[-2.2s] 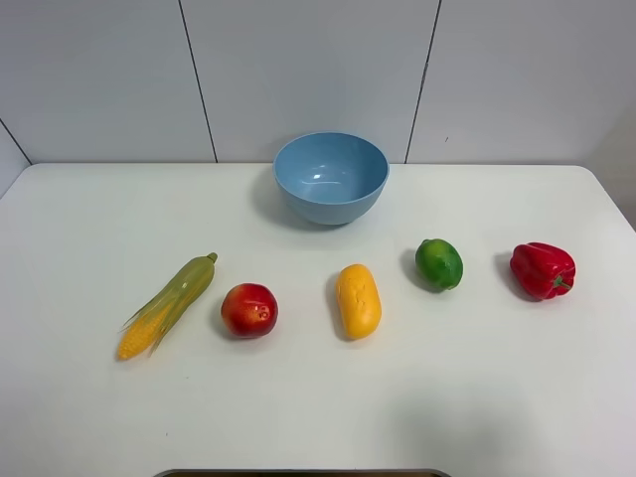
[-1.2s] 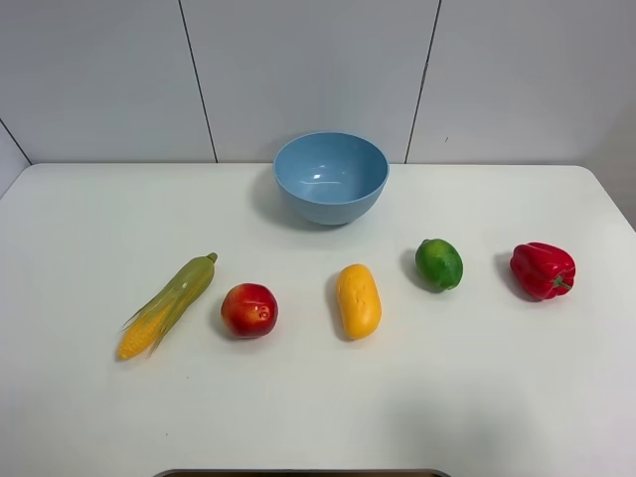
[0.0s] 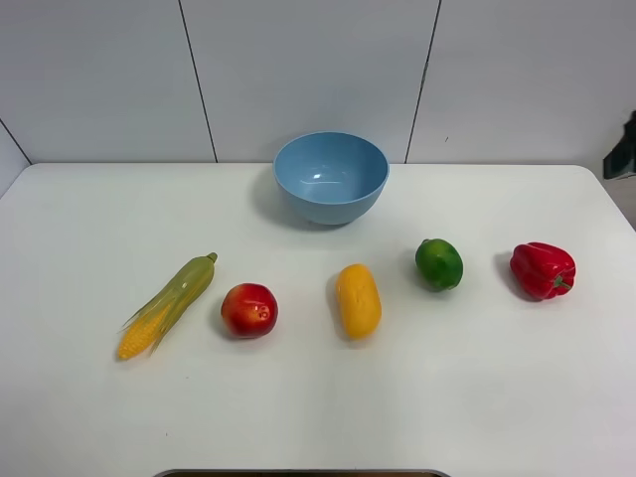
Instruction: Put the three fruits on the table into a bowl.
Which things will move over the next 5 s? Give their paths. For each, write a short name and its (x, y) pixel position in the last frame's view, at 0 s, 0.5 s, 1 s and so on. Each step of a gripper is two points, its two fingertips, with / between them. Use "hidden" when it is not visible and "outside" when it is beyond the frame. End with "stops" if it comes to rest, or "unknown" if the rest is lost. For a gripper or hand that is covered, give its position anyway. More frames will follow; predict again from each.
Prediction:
green lime: (439, 264) (439, 264) (439, 264) (439, 264) (439, 264) (439, 264) (444, 264) (446, 242) (443, 163) (388, 92) (345, 115)
right gripper: (605, 179)/(634, 168) (486, 209)/(560, 201) (448, 232)/(515, 221) (436, 248)/(498, 237) (423, 264)/(482, 253) (413, 277)/(468, 265) (420, 273)/(464, 262) (423, 253)/(466, 241) (423, 178)/(462, 164) (369, 108)/(407, 94) (328, 129)/(362, 116)

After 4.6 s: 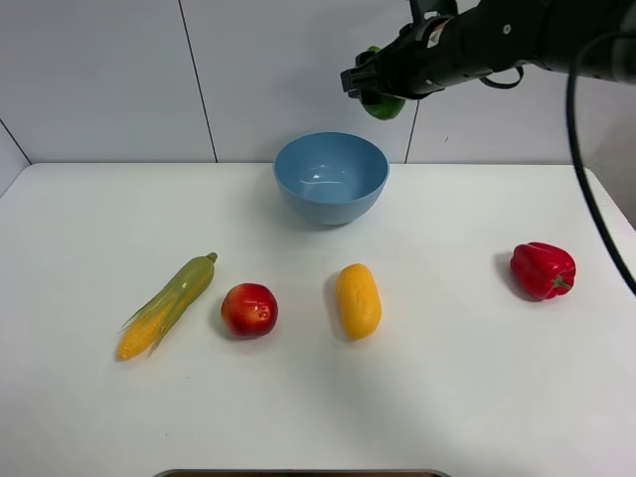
green lime: (380, 83) (340, 119) (332, 161) (329, 178) (324, 179) (323, 184) stops
right gripper: (361, 100)/(399, 85) (323, 133)/(357, 120) (315, 174)/(348, 161) (312, 191)/(345, 178) (306, 186)/(342, 173) (308, 154)/(355, 142) (326, 126)/(386, 122) (332, 168)/(400, 168) (327, 238)/(395, 238) (319, 268)/(385, 267) (326, 284)/(389, 283)

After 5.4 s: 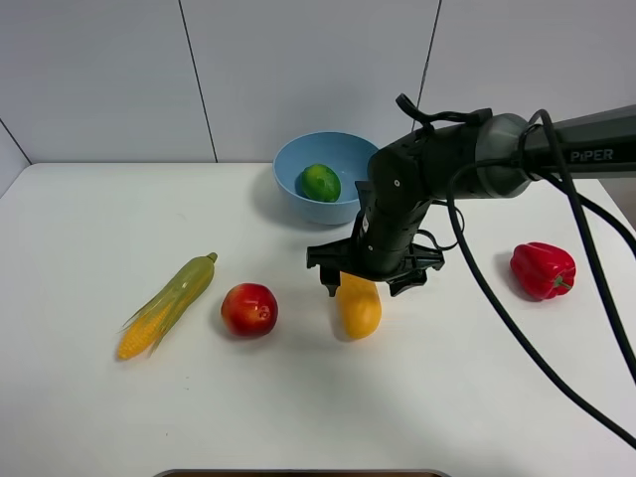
yellow mango: (359, 301) (359, 301) (359, 301) (359, 301) (362, 301) (360, 271) (366, 200) (369, 136) (381, 77) (360, 109) (340, 142)
right gripper: (332, 296)/(393, 295) (335, 302)/(393, 301) (332, 311)/(388, 309) (335, 316)/(385, 314) (340, 315)/(383, 312) (336, 285)/(383, 281) (337, 212)/(392, 212) (336, 151)/(393, 153) (358, 98)/(403, 97) (340, 130)/(382, 127) (322, 161)/(360, 156)

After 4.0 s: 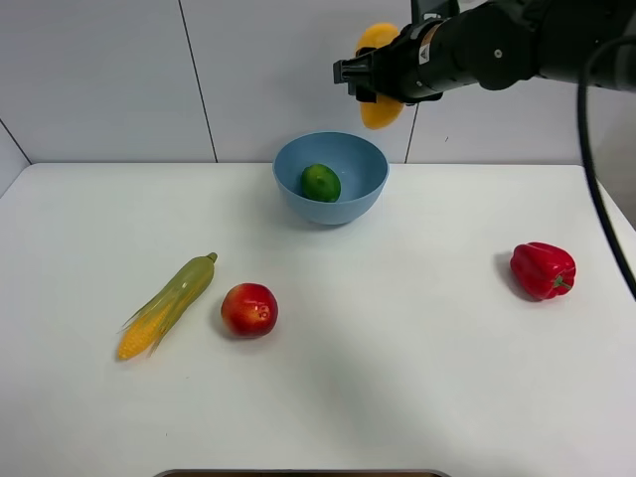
yellow mango: (381, 77) (360, 109) (340, 142) (331, 163) (337, 171) (342, 177) (347, 179) (352, 181) stops
right gripper: (358, 98)/(403, 97) (340, 130)/(382, 127) (322, 161)/(360, 156) (310, 179)/(350, 172) (305, 180)/(355, 172) (302, 180)/(358, 172) outside outside outside outside outside

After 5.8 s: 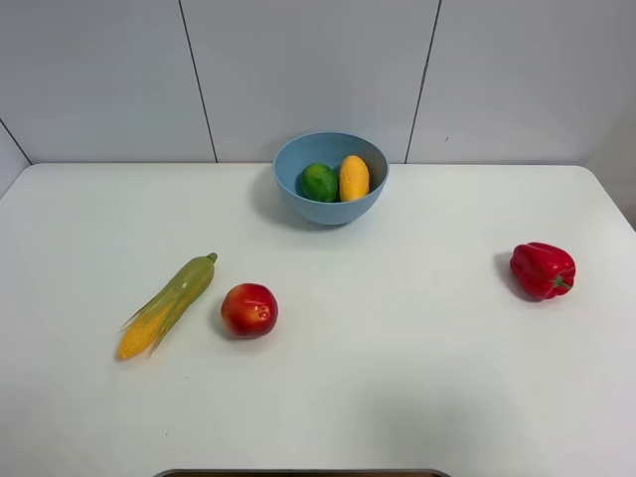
left gripper: outside outside outside outside outside outside outside outside (9, 212)/(0, 183) (130, 245)/(82, 212) (218, 258)/(172, 223)

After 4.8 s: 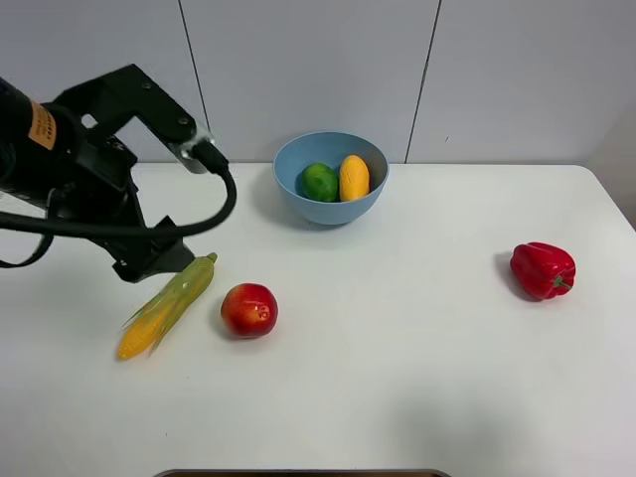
red apple: (249, 310) (249, 310) (249, 310) (249, 310) (249, 310) (249, 310) (249, 310) (249, 309) (247, 308) (252, 255) (257, 202)
left gripper: (189, 265)/(141, 230) (248, 252)/(203, 217) (251, 275)/(208, 239) (260, 300)/(218, 263) (268, 304)/(225, 267) (270, 318)/(228, 280) (271, 333)/(229, 295) (271, 338)/(232, 301) (269, 335)/(236, 302) (277, 285)/(241, 251) (285, 234)/(247, 201)

